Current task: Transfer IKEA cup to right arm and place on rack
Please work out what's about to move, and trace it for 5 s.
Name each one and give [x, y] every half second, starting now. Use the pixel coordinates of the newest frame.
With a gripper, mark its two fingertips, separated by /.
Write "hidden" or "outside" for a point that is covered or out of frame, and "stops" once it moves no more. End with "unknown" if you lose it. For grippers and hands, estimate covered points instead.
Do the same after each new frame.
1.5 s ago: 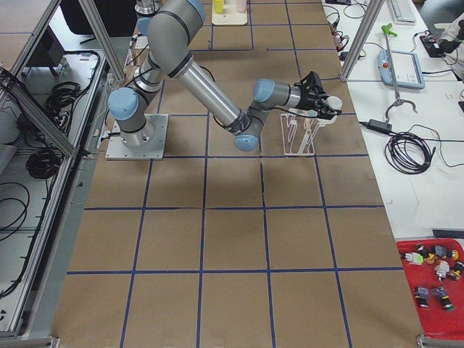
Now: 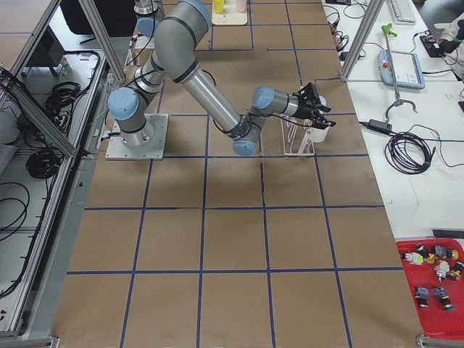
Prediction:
robot's right gripper: [331, 112]/[335, 124] [329, 108]/[335, 125] [332, 97]/[338, 113] [326, 81]/[331, 98] [305, 59]/[310, 73] [272, 53]/[274, 69] [244, 50]/[244, 65] [240, 45]/[239, 60] [243, 43]/[243, 57] stops

